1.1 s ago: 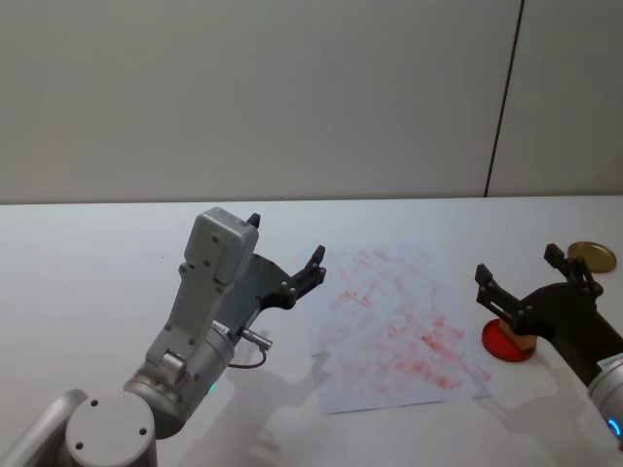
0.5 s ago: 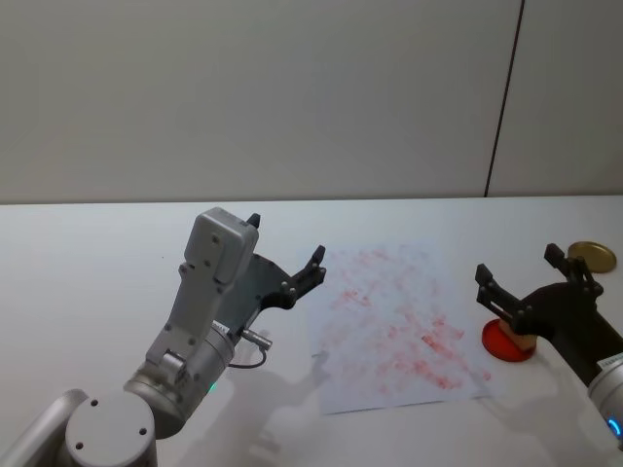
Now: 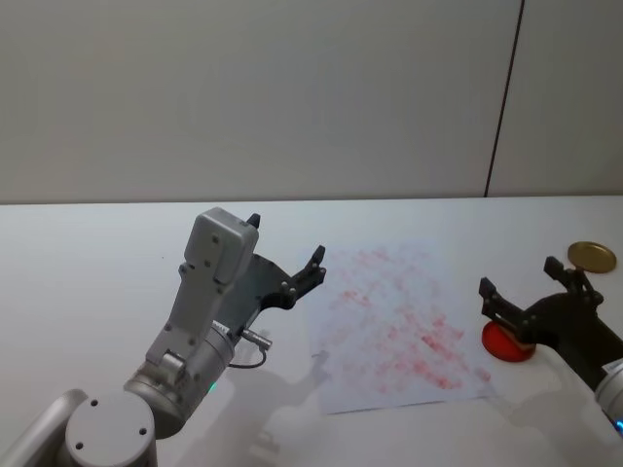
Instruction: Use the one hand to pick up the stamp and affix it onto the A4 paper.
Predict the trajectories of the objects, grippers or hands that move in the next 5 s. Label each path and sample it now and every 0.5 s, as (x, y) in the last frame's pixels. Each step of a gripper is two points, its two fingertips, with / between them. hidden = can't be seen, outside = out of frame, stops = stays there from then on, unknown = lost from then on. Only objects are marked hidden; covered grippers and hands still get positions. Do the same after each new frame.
wooden block stamp: (519, 328) (519, 328) (519, 328) (518, 328) (516, 328) (515, 324) (513, 318) (467, 317) (422, 340) (412, 357) (407, 364)
robot's right gripper: (481, 287)/(541, 266) (487, 307)/(543, 285) (488, 321)/(542, 299) (493, 330)/(545, 309) (496, 335)/(536, 320) (510, 331)/(526, 325) (505, 322)/(517, 317) (459, 324)/(471, 317) (417, 346)/(428, 339) (406, 363)/(416, 355) (401, 373)/(411, 365)

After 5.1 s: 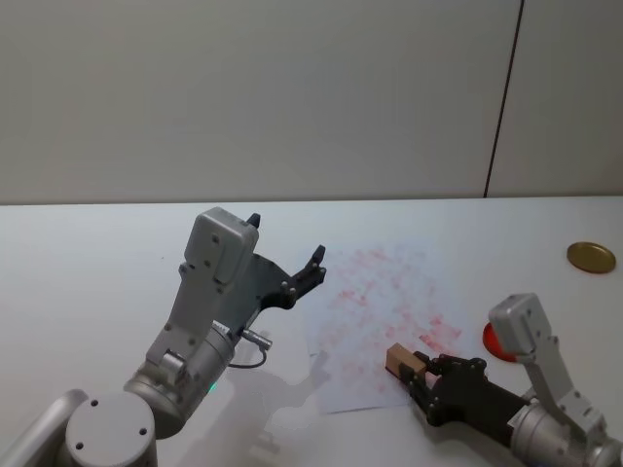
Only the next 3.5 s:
wooden block stamp: (406, 365) (431, 340) (456, 316) (481, 291) (493, 302) (506, 313) (508, 320) (509, 322)
robot's right gripper: (401, 374)/(411, 365) (404, 371)/(413, 363) (429, 317)/(439, 310) (478, 297)/(489, 290) (502, 309)/(514, 303) (503, 318)/(514, 312) (502, 324)/(513, 318) (493, 331)/(519, 316)

